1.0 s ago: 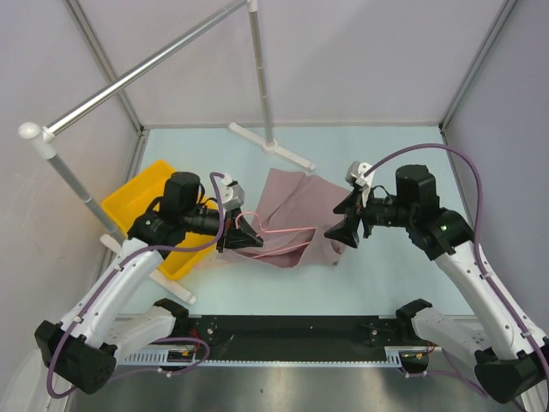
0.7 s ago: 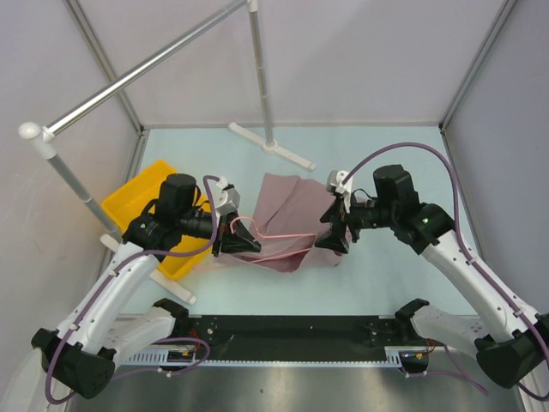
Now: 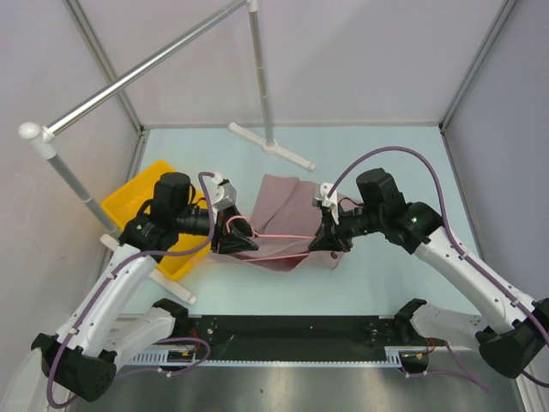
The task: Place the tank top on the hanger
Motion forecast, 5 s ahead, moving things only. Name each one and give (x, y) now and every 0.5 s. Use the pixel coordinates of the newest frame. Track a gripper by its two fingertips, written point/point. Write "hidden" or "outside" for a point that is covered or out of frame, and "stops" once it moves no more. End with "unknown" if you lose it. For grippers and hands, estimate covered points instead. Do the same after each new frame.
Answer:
mauve tank top: (290, 224) (292, 221) (292, 221) (292, 221) (290, 221) (290, 220) (289, 203) (287, 175) (244, 121) stops
pink wire hanger: (259, 244) (261, 240) (261, 235) (259, 237) (261, 235) (271, 225) (275, 185) (274, 127) (237, 59) (240, 57) (245, 57)
robot's left gripper: (259, 235)/(259, 247) (252, 211)/(258, 238) (255, 221)/(257, 230) (257, 231)/(257, 235) (255, 230)/(254, 233) (249, 217)/(249, 226) (217, 189)/(228, 197) (193, 184)/(220, 195) stops
robot's right gripper: (309, 246)/(309, 245) (312, 245)/(312, 244) (308, 246)/(308, 245) (308, 244)/(308, 244) (310, 246)/(310, 245) (315, 245)/(315, 245) (333, 220)/(334, 219) (314, 155)/(314, 154) (268, 90)/(269, 89) (266, 86)/(266, 85) (270, 87)/(270, 87)

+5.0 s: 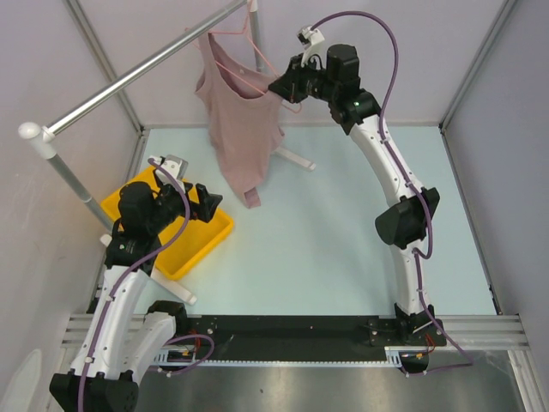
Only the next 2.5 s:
robot's left gripper: (193, 185)/(220, 195) (193, 185)/(221, 196) (193, 185)/(221, 196) (193, 185)/(221, 196) (183, 190)/(212, 197) (168, 206)/(198, 210)
robot's right gripper: (270, 87)/(270, 87) (269, 95)/(269, 95) (271, 94)/(272, 94) (267, 94)/(289, 84) (320, 116)/(349, 109) (377, 191)/(408, 193)

